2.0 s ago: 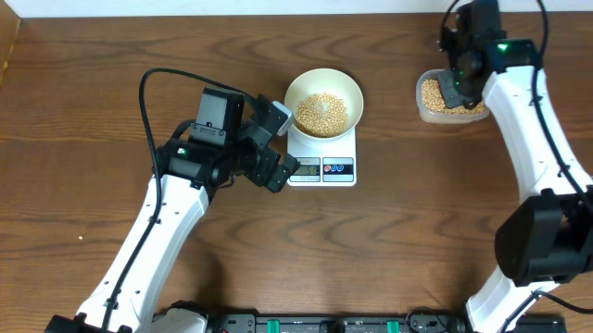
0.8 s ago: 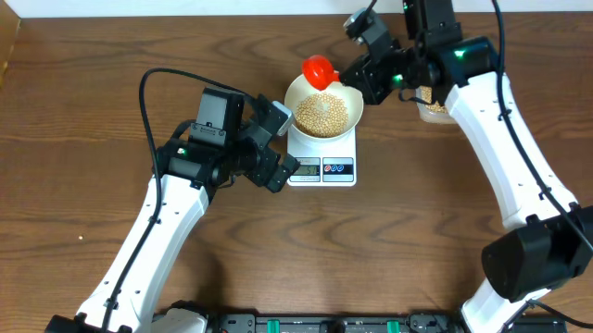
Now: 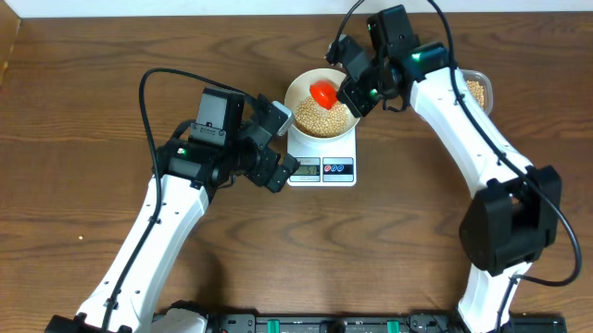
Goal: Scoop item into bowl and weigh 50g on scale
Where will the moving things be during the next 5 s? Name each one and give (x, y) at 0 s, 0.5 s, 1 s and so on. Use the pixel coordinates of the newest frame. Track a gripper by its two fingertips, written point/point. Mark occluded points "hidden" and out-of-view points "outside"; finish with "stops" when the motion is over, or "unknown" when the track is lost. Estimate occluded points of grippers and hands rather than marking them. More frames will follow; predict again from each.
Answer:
red measuring scoop: (332, 97) (328, 105) (322, 106) (320, 109) (335, 98) (337, 95) (333, 99) (328, 102) (320, 106) (322, 104) (333, 94)
robot's right gripper: (340, 96)/(340, 96) (335, 104)/(335, 104) (329, 109)/(329, 109) (325, 112)/(325, 112) (345, 97)/(345, 97) (347, 96)/(347, 96) (342, 101)/(342, 101) (337, 104)/(337, 104) (325, 112)/(325, 112) (327, 107)/(327, 107) (345, 93)/(345, 93)

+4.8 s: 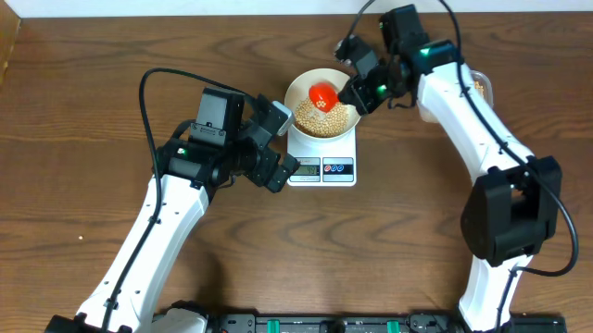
red measuring scoop: (333, 97) (334, 89) (336, 83) (347, 74) (396, 50) (443, 37) (464, 48) (484, 77) (481, 86) hidden hidden
robot's right gripper: (341, 97)/(341, 97) (346, 87)/(346, 87) (347, 86)/(347, 86) (360, 75)/(360, 75) (418, 53)/(418, 53) (467, 44)/(467, 44) (475, 50)/(475, 50) (495, 80)/(495, 80) (487, 87)/(487, 87) (478, 87)/(478, 87) (489, 88)/(489, 88)

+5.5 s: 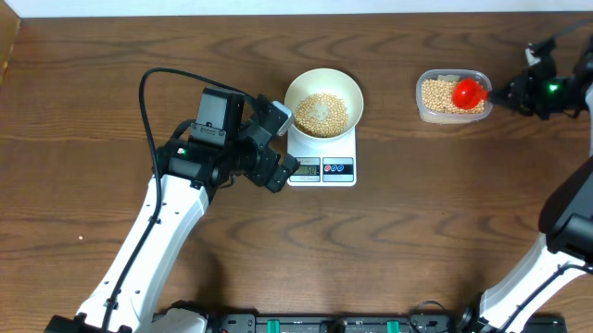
robot's right gripper: (490, 96)/(491, 97) (496, 94)/(505, 103) (500, 106)/(514, 118) (491, 105)/(512, 118) (490, 108)/(528, 128) (503, 91)/(545, 110) (532, 84)/(589, 99) (528, 118)/(589, 134) (536, 100)/outside (502, 121)/(570, 121) (462, 165)/(526, 159)

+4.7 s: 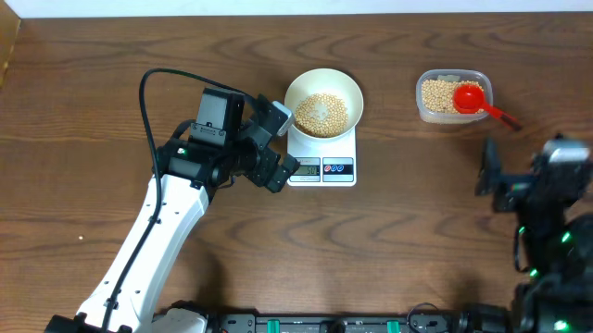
robot's left gripper: (262, 138)/(297, 166) (262, 138)/(297, 166) (262, 138)/(297, 166) (262, 138)/(297, 166) (262, 138)/(297, 166) (262, 138)/(297, 166) (262, 138)/(297, 166) (262, 138)/(297, 166) (262, 138)/(297, 166) (256, 146)/(291, 173) (232, 160)/(270, 186)
robot's right gripper: (484, 142)/(551, 137) (455, 173)/(516, 167) (439, 185)/(494, 178) (432, 189)/(484, 182) stops

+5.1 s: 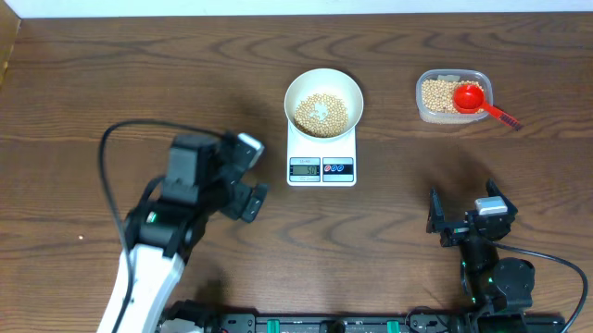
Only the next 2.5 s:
robot's left gripper: (222, 162)/(263, 188) (181, 182)/(229, 198) (166, 186)/(215, 193) (157, 191)/(207, 192) stops

